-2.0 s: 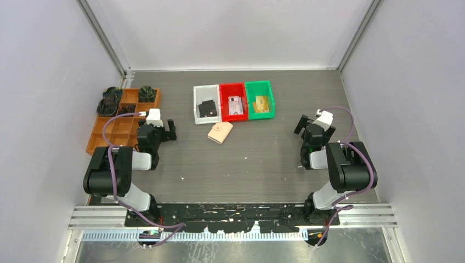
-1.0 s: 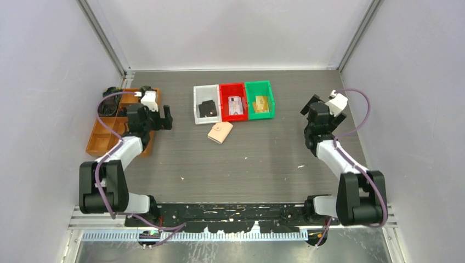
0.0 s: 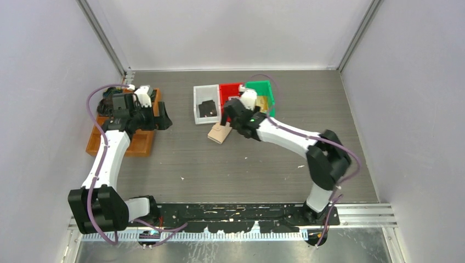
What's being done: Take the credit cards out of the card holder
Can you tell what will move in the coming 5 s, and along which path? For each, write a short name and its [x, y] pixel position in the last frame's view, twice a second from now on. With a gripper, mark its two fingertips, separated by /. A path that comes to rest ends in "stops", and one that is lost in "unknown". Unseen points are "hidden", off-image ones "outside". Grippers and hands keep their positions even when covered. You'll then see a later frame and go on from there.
beige card holder: [220, 132] [220, 132] [220, 132] hidden hidden [230, 148] [230, 148] [230, 148] [222, 150] [215, 149] [204, 144]
robot's left gripper: [151, 122]/[171, 122] [151, 123]/[170, 122] [152, 122]/[171, 122] [152, 122]/[171, 122] [152, 123]/[172, 124] [154, 126]/[173, 128] [154, 124]/[174, 127] [157, 131]/[175, 133] [159, 137]/[177, 137] [163, 137]/[179, 136] [174, 139]/[187, 132]
robot's right gripper: [227, 119]/[248, 123] [210, 130]/[230, 129] [213, 129]/[232, 128] [221, 139]/[238, 139] [223, 156]/[243, 153] [218, 146]/[238, 142] [222, 154]/[241, 149] [222, 155]/[240, 150] [221, 159]/[235, 155] [214, 156]/[228, 152] [203, 153]/[217, 148]

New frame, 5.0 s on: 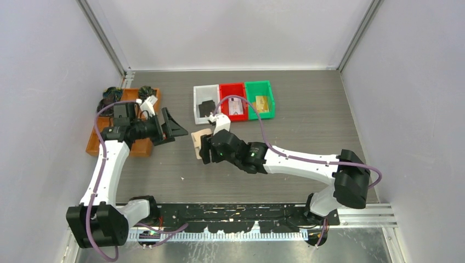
beige card holder: [203, 144] [192, 135] [193, 136] [194, 140] [195, 143] [194, 139] [191, 129] stops
robot's left gripper: [175, 139]/[187, 132] [186, 136]/[190, 133] [187, 134]/[189, 133] [189, 138]/[189, 137] [188, 143]/[188, 143] [186, 144]/[189, 144] [186, 148]/[189, 150] [180, 145]/[189, 149] [182, 141]/[187, 143] [184, 143]/[185, 143] [185, 143]/[186, 144]
robot's right gripper: [202, 152]/[216, 147] [189, 144]/[204, 139] [185, 150]/[202, 143] [203, 148]/[211, 143] [195, 143]/[198, 142] [195, 137]/[196, 137] [191, 129]/[193, 129] [190, 129]/[193, 130] [188, 128]/[190, 129] [187, 129]/[190, 129] [190, 137]/[193, 138]

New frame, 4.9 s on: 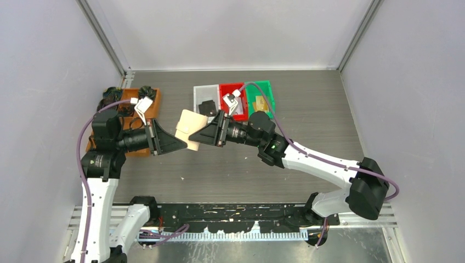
beige card holder: [191, 130] [190, 129] [188, 126] [196, 132] [188, 137] [181, 137] [179, 141] [175, 138] [172, 134] [174, 141] [180, 138]
robot's left gripper: [185, 143]/[186, 144] [186, 143]/[186, 143] [184, 142]/[185, 142] [166, 132]/[180, 144] [167, 131]/[177, 146] [170, 136]/[176, 147] [172, 140]/[173, 144] [169, 136]/[170, 138] [165, 128]/[165, 129] [160, 129]/[162, 130] [165, 136]/[172, 137]
robot's right gripper: [190, 136]/[194, 138] [189, 133]/[192, 134] [184, 130]/[186, 131] [191, 135]/[195, 135] [187, 140]/[192, 141] [179, 142]/[184, 142] [176, 147]/[181, 147] [174, 144]/[179, 144] [169, 138]/[173, 138] [170, 148]/[174, 148] [180, 142]/[183, 142]

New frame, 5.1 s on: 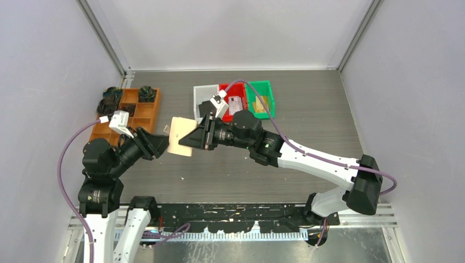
beige card holder: [182, 137] [180, 137] [178, 138] [177, 138] [176, 139] [176, 137] [177, 139] [178, 144] [178, 146] [178, 149] [178, 151]
robot's left gripper: [166, 136]/[173, 136] [161, 132]/[165, 132] [160, 130]/[166, 129] [161, 125]/[162, 125] [161, 126]/[162, 126] [155, 123]/[156, 123] [163, 119]/[163, 119] [168, 124]/[169, 124] [171, 129]/[172, 130] stops
robot's right gripper: [179, 142]/[182, 142] [178, 143]/[181, 143] [177, 143]/[179, 143] [176, 144]/[178, 144] [174, 144]/[176, 144] [172, 142]/[176, 143] [177, 143]/[186, 144] [197, 146]/[205, 138] [201, 156]/[210, 136] [194, 167]/[195, 142] [188, 176]/[187, 151]

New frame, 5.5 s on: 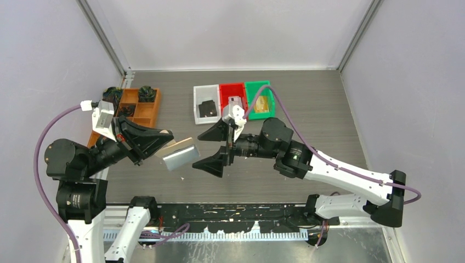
beige card holder: [178, 153] [181, 152] [184, 152] [187, 151] [190, 150] stops
robot's left gripper: [172, 131]/[172, 132] [172, 131]/[172, 132] [173, 128]/[179, 137] [173, 132]/[183, 145] [177, 139]/[183, 147] [181, 147]/[181, 148] [183, 136]/[183, 136] [181, 132]/[181, 132] [180, 130]/[180, 130] [179, 130]/[179, 130] [179, 133]/[179, 134]
robot's right gripper: [192, 164]/[197, 138] [179, 161]/[181, 148] [179, 154]/[179, 154] [199, 137]/[199, 137] [192, 147]/[192, 147] [187, 146]/[187, 145] [207, 163]/[205, 156] [206, 164]/[206, 157] [202, 155]/[203, 151] [196, 144]/[201, 135] [190, 134]/[194, 127]

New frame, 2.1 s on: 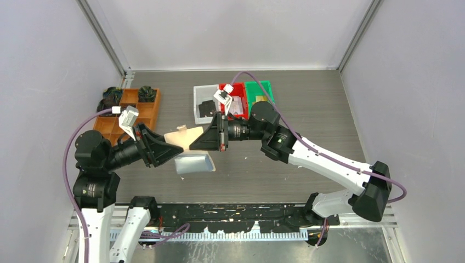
robot's left gripper: [180, 142]/[183, 147] [181, 146]/[182, 147] [182, 134]/[182, 134] [180, 132]/[180, 132] [179, 128]/[179, 128] [179, 130]/[179, 130] [179, 135]/[179, 135] [179, 133]/[180, 136] [173, 132]/[176, 139] [169, 130]/[174, 137] [172, 130]/[173, 131]
robot's right gripper: [190, 146]/[190, 146] [187, 148]/[187, 145] [209, 166]/[207, 158] [205, 161]/[205, 156] [200, 153]/[201, 149] [196, 138]/[201, 130] [189, 134]/[191, 130] [189, 136]/[189, 136] [200, 129]/[200, 129] [194, 131]/[194, 130] [188, 132]/[188, 131]

